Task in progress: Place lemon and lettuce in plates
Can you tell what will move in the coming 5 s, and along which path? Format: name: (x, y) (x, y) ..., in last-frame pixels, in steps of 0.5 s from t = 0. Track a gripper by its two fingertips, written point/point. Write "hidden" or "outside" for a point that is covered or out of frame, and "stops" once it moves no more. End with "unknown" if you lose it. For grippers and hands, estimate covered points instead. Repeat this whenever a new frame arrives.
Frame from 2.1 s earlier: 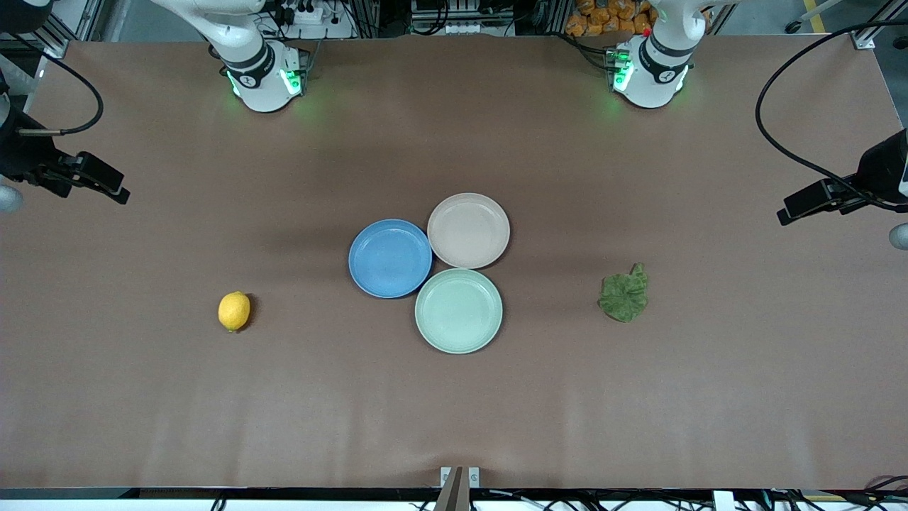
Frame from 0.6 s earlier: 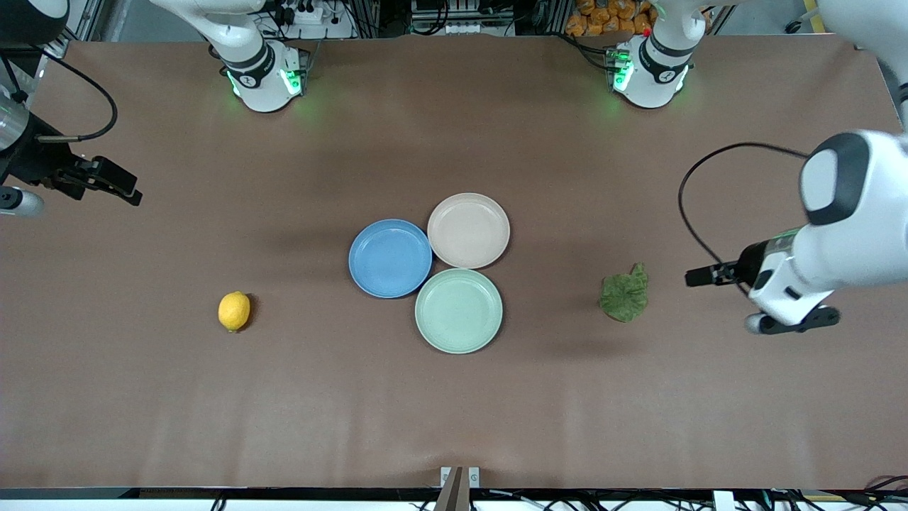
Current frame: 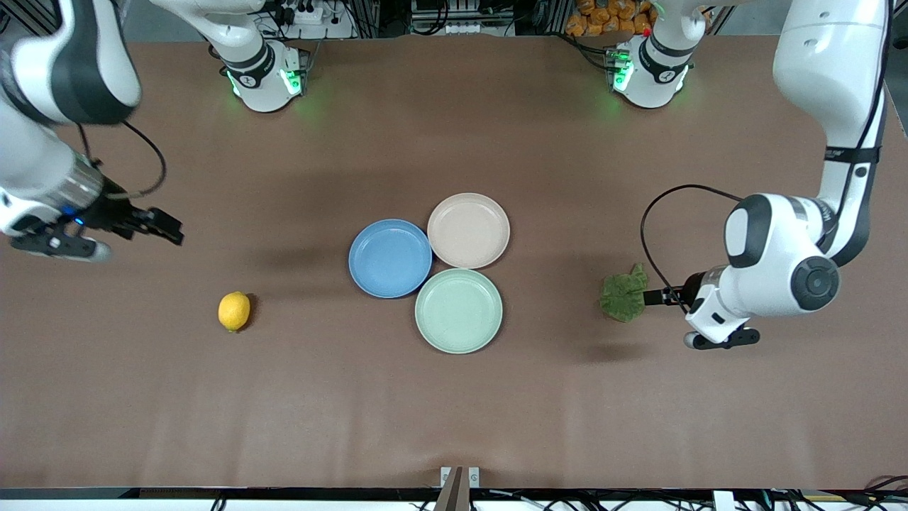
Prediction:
yellow lemon: (234, 311) (234, 311) (234, 311) (234, 313) (231, 315) (241, 313) (276, 305) (347, 280) (376, 268) (385, 265) (394, 263)
green lettuce leaf: (624, 294) (624, 294) (624, 294) (625, 294) (627, 294) (631, 297) (619, 292) (560, 266) (525, 252) (501, 247) (479, 241)
robot's left gripper: (647, 299)/(686, 295) (629, 300)/(666, 296) (622, 300)/(657, 297) (616, 298)/(648, 296) (626, 297)/(633, 297) (631, 302)/(632, 302) (621, 291)/(621, 291) (558, 264)/(559, 263) (516, 242)/(517, 242) (483, 236)/(484, 236) (474, 240)/(483, 236)
robot's right gripper: (131, 233)/(177, 238) (182, 278)/(220, 283) (203, 302)/(238, 307) (213, 307)/(244, 311) (224, 313)/(246, 316) (227, 314)/(249, 317) (268, 303)/(290, 309) (348, 274)/(368, 284) (379, 259)/(399, 270) (380, 258)/(407, 272) (353, 250)/(387, 269)

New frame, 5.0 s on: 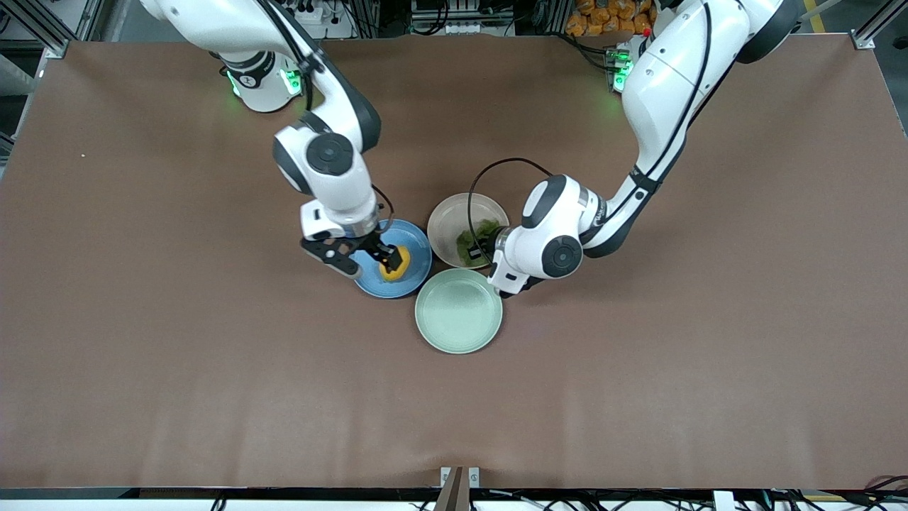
robot's left gripper: (476, 240)/(483, 237) (462, 242)/(482, 231) (490, 269)/(524, 255) (587, 282)/(629, 276) (682, 251)/(732, 247) (749, 249)/(805, 243) (833, 244)/(888, 230) (838, 239)/(892, 224) (843, 238)/(897, 222) stops
robot's right gripper: (356, 250)/(390, 269) (293, 250)/(332, 268) (218, 232)/(264, 246) (136, 215)/(189, 225) (81, 198)/(138, 206) (56, 195)/(113, 203) (54, 187)/(112, 195) (35, 182)/(95, 188) (37, 179)/(98, 185) (50, 180)/(111, 185) (52, 180)/(112, 185)

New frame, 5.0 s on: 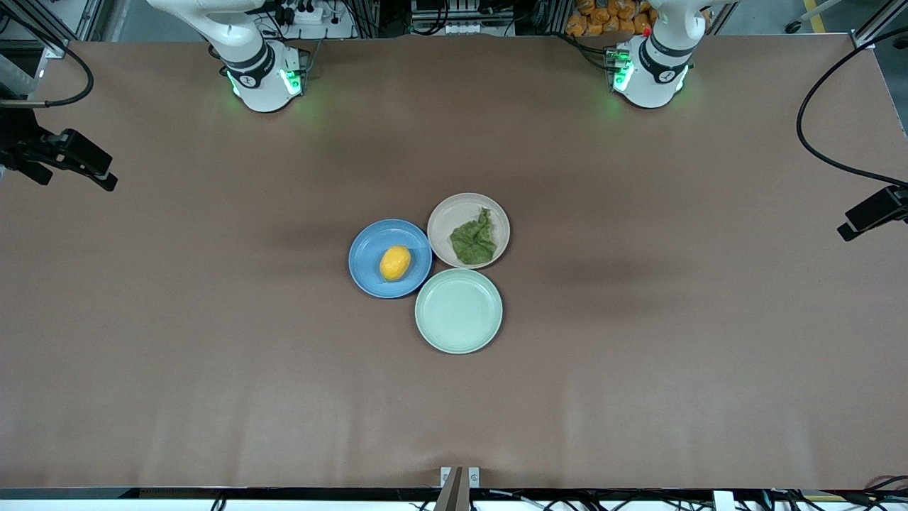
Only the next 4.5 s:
robot's left gripper: (844, 235)/(899, 219) (834, 234)/(890, 218) (838, 234)/(893, 218) (837, 234)/(892, 218) (837, 233)/(892, 216) (836, 233)/(890, 217) (815, 230)/(867, 216) (796, 227)/(848, 215) stops

